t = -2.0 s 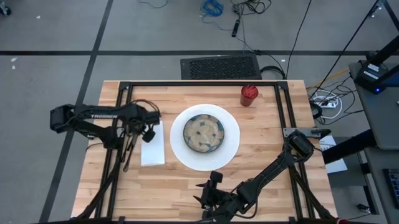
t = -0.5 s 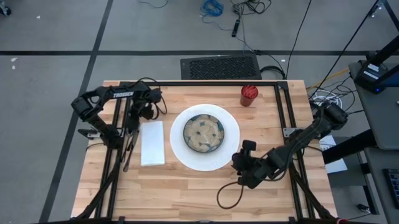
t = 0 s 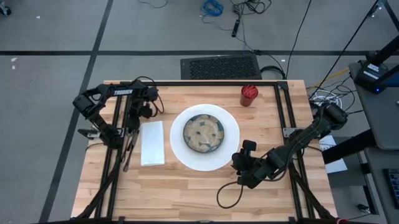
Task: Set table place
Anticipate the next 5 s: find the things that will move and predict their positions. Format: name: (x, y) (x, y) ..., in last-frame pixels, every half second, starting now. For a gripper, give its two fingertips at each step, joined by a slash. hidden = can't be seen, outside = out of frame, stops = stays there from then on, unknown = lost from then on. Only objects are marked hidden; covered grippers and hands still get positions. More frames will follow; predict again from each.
metal spoon: (127, 144) (127, 144) (127, 147) (131, 142) (136, 138) (147, 128) (162, 114) (181, 103) (189, 100) (195, 93) (197, 89)
metal table knife: (131, 151) (131, 151) (131, 151) (135, 151) (139, 151) (143, 150) (146, 149) stops
robot's left gripper: (132, 122)/(131, 125) (129, 126)/(129, 129) (128, 128)/(128, 130) (127, 131)/(127, 131) (127, 123)/(127, 123) (145, 108)/(145, 108) (152, 96)/(152, 96) (166, 88)/(166, 88) (176, 89)/(176, 89) (177, 82)/(177, 82) (179, 78)/(179, 78)
robot's right gripper: (231, 164)/(233, 156) (230, 167)/(231, 158) (230, 167)/(231, 158) (229, 168)/(230, 159) (222, 163)/(223, 154) (219, 147)/(223, 139) (208, 134)/(214, 127) (192, 118)/(197, 111) (188, 102)/(193, 95) (192, 92)/(194, 88) (194, 87)/(194, 87)

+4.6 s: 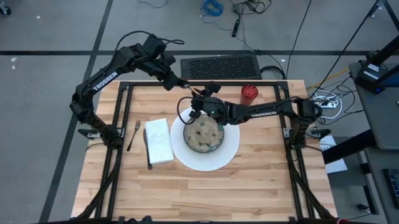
metal spoon: (196, 91) (197, 88) (197, 85) (211, 97) (234, 120) (255, 137) (264, 138) (265, 132) (266, 132) (266, 138) (266, 138)
robot's left gripper: (178, 81)/(178, 81) (180, 76)/(180, 76) (182, 72)/(183, 73) (175, 66)/(177, 68) (176, 85)/(178, 88) (182, 113)/(183, 116) (185, 132)/(184, 136) (186, 146)/(186, 150) (187, 151)/(186, 155) stops
robot's right gripper: (193, 91)/(194, 88) (195, 86)/(195, 85) (195, 86)/(195, 86) (207, 88)/(207, 88) (229, 119)/(229, 119) (259, 137)/(259, 137) (265, 142)/(265, 142) (266, 136)/(266, 136) stops

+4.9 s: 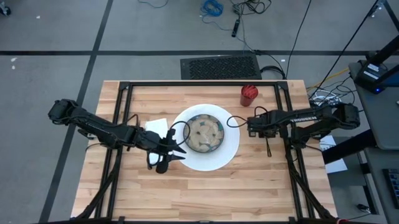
metal table knife: (147, 149) (147, 149) (147, 149) (143, 150) (139, 151) (137, 151) (137, 150) (137, 152) (137, 160) (137, 168) (139, 174)
white folded napkin: (159, 141) (159, 141) (159, 141) (155, 142) (151, 142) stops
robot's left gripper: (186, 153)/(185, 158) (178, 148)/(178, 152) (162, 145)/(164, 148) (156, 149)/(157, 152) (153, 147)/(154, 151) (146, 151)/(147, 154) (132, 161)/(135, 164) (133, 166)/(135, 170) (140, 186)/(141, 189) (145, 190)/(146, 194) (154, 195)/(154, 199)
robot's right gripper: (263, 135)/(265, 135) (250, 115)/(251, 114) (222, 127)/(223, 126) (220, 134)/(221, 133) (220, 134)/(221, 133) (219, 133)/(220, 132) (219, 137)/(220, 136) (218, 143)/(219, 142) (212, 155)/(213, 153) (187, 177)/(188, 175) (170, 183)/(170, 181)

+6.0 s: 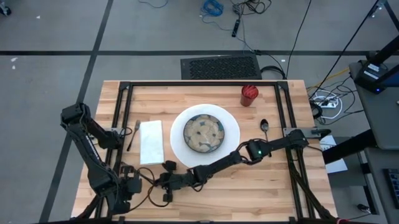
metal table knife: (148, 180) (150, 182) (156, 185) (163, 188) (169, 191) stops
robot's left gripper: (134, 189)/(133, 194) (136, 188)/(136, 192) (146, 182)/(146, 186) (150, 187)/(150, 192) (151, 187)/(151, 191) (151, 187)/(151, 192) (151, 187)/(151, 191) (151, 187)/(151, 192) (151, 187)/(151, 192) (151, 187)/(151, 192) (150, 195)/(150, 199)
robot's right gripper: (154, 182)/(154, 182) (162, 188)/(162, 188) (182, 196)/(182, 196) (186, 204)/(186, 204) (196, 193)/(196, 193) (180, 207)/(180, 207) (186, 192)/(186, 189) (187, 196)/(188, 187) (188, 195)/(188, 188) (190, 194)/(190, 190) (190, 194)/(190, 191)

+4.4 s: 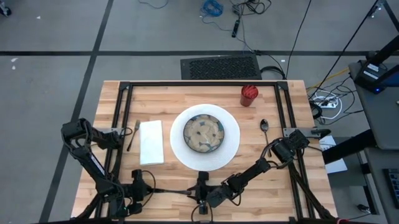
metal table knife: (169, 191) (170, 193) (171, 194) (171, 194) (172, 195) (172, 195) (172, 196) (173, 196) (185, 188) (217, 169) (244, 149)
robot's left gripper: (151, 187)/(151, 192) (151, 191)/(151, 195) (157, 191)/(157, 195) (168, 191)/(168, 196) (170, 195)/(170, 197) (171, 195)/(171, 195) (173, 195)/(173, 195) (174, 193)/(174, 194) (167, 187)/(167, 193) (160, 184)/(160, 190) (164, 180)/(165, 186)
robot's right gripper: (189, 195)/(190, 189) (190, 194)/(190, 190) (191, 193)/(190, 190) (191, 193)/(190, 190) (190, 193)/(190, 190) (187, 196)/(187, 189) (185, 197)/(185, 193) (187, 198)/(187, 198) (192, 203)/(192, 203) (232, 181)/(232, 181) (245, 160)/(245, 160)

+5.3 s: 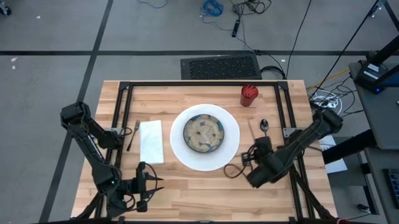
robot's right gripper: (256, 151)/(256, 151) (254, 152)/(254, 152) (251, 151)/(251, 151) (251, 151)/(251, 152) (249, 151)/(252, 152) (251, 151)/(255, 151) (252, 148)/(256, 148) (249, 140)/(254, 138) (252, 141)/(254, 140) (255, 140)/(256, 140) (255, 139)/(256, 139)

